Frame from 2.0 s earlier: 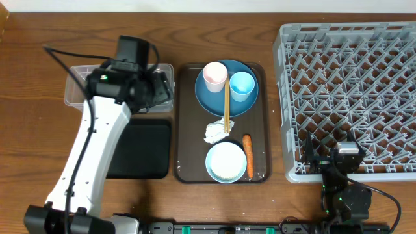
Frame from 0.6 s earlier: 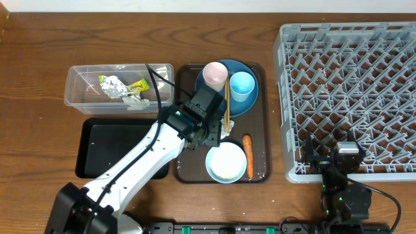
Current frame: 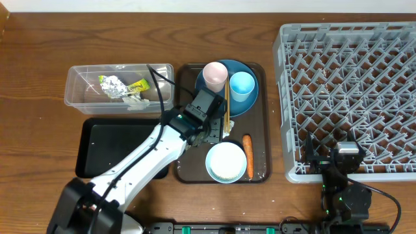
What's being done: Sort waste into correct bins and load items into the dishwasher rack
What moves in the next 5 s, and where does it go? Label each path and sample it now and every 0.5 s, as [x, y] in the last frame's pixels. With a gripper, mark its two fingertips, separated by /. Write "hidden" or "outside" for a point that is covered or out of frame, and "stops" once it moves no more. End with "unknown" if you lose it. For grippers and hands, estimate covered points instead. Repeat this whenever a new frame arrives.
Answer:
crumpled white napkin: [218, 131] [218, 131] [213, 130] [211, 129] [204, 121] [174, 94] [147, 78] [141, 77] [151, 86] [158, 92] [158, 92]
robot's left gripper: [202, 129]/[221, 131] [203, 134]/[221, 136] [204, 134]/[210, 135] [207, 135]/[207, 135] [202, 127]/[203, 127] [173, 100]/[174, 100] [135, 83]/[136, 82] [139, 84]/[139, 84] [136, 84]/[138, 83] [130, 85]/[143, 79] [133, 96]/[151, 88]

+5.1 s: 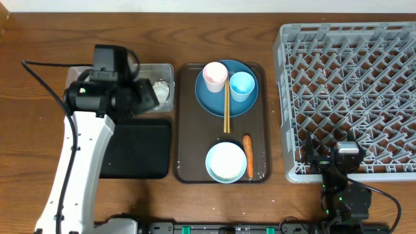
light blue bowl: [226, 162] [226, 162] [226, 162] [226, 162] [226, 162] [226, 162] [226, 162] [226, 162] [225, 162] [219, 158] [210, 153]
robot's left gripper: [138, 104]/[157, 97] [170, 134]/[189, 133] [176, 145]/[195, 145] [211, 159]/[230, 163] [237, 156]/[255, 161] [239, 162]/[255, 167] [245, 165]/[260, 170] [244, 168]/[253, 171] [243, 169]/[250, 171] [245, 170]/[246, 170] [238, 163]/[239, 163]

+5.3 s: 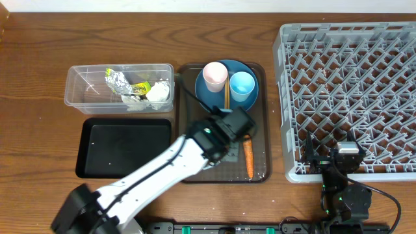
light blue bowl: [204, 150] [174, 134] [150, 131] [127, 131] [128, 131] [131, 130] [132, 128] [133, 128] [134, 128] [129, 129] [123, 129]
white rice: hidden [168, 133] [150, 132] [126, 132] [124, 134] [126, 134] [126, 132] [126, 133] [128, 137] [123, 145] [119, 153]
robot's left gripper: [225, 150]/[225, 150] [194, 129]/[195, 129] [150, 116]/[151, 116] [138, 116]/[138, 116] [133, 117]/[133, 117] [133, 118]/[134, 117] [135, 116]/[136, 116] [133, 118]/[133, 117] [139, 117]/[139, 116] [124, 119]/[124, 119] [115, 122]/[115, 121]

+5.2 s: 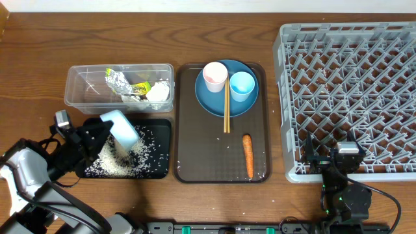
light blue bowl: [121, 129] [120, 127] [121, 126] [122, 128] [120, 130] [117, 134] [114, 138] [137, 146] [160, 153] [174, 158] hidden
robot's left gripper: [111, 123]/[111, 123] [109, 120]/[109, 120] [110, 121]/[109, 120] [111, 122]/[111, 121] [111, 122]/[111, 122] [114, 126]/[114, 126] [113, 128]/[113, 128] [149, 128]/[149, 128] [186, 145]/[186, 145] [201, 157]/[202, 157] [207, 158]/[208, 158]

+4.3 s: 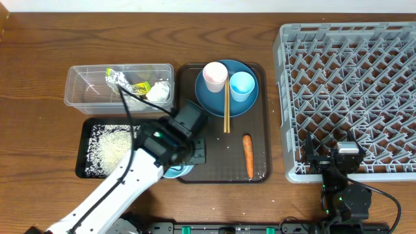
light blue bowl: [174, 158] hidden hidden [202, 156] stops
robot's left gripper: [195, 154]/[196, 154] [205, 159]/[206, 159] [212, 156]/[212, 156] [220, 156]/[222, 156] [214, 156]/[227, 157] [222, 141]/[241, 143] [241, 142]/[261, 144] [245, 154]/[263, 155] [244, 155]/[256, 156] [247, 155]/[254, 156] [249, 149]/[256, 149]

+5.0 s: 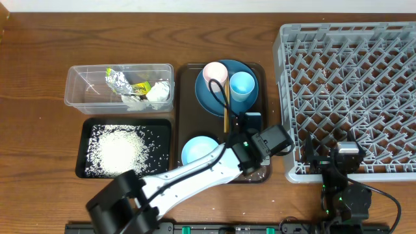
orange carrot: hidden [190, 139] [156, 140] [149, 147] [152, 150] [154, 150] [154, 150] [154, 150] [154, 150] [154, 150] hidden
robot's left gripper: [249, 149]/[256, 149] [190, 136]/[198, 134] [149, 136]/[155, 133] [144, 148]/[150, 144] [143, 150]/[154, 144] [145, 142]/[162, 134] [171, 143]/[189, 137] [192, 143]/[212, 142] [199, 129]/[219, 128] [183, 138]/[205, 136] [174, 151]/[197, 150]

